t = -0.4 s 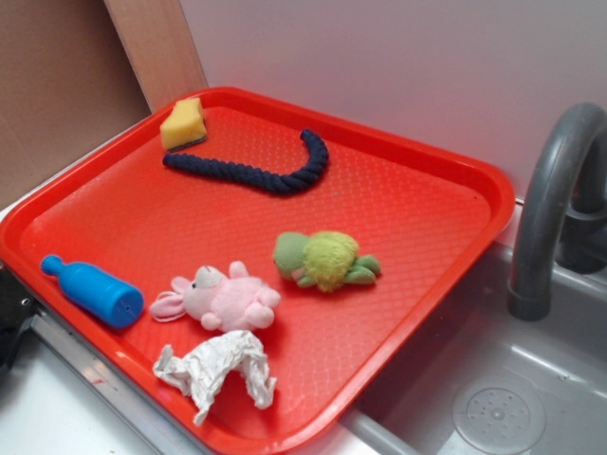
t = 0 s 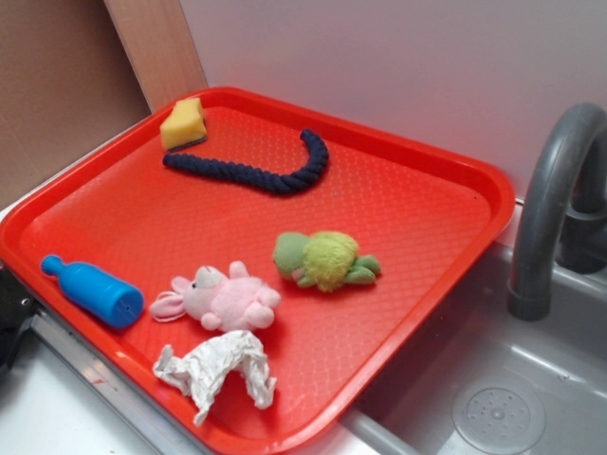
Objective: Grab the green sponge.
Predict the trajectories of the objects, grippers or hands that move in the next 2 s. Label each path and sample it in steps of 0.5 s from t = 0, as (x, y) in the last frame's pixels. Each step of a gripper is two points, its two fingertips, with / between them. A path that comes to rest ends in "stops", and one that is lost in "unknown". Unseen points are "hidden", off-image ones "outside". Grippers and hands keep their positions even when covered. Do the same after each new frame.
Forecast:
robot's right gripper: outside outside (25, 34)/(94, 5) (103, 87)/(149, 47) (141, 116)/(188, 86)

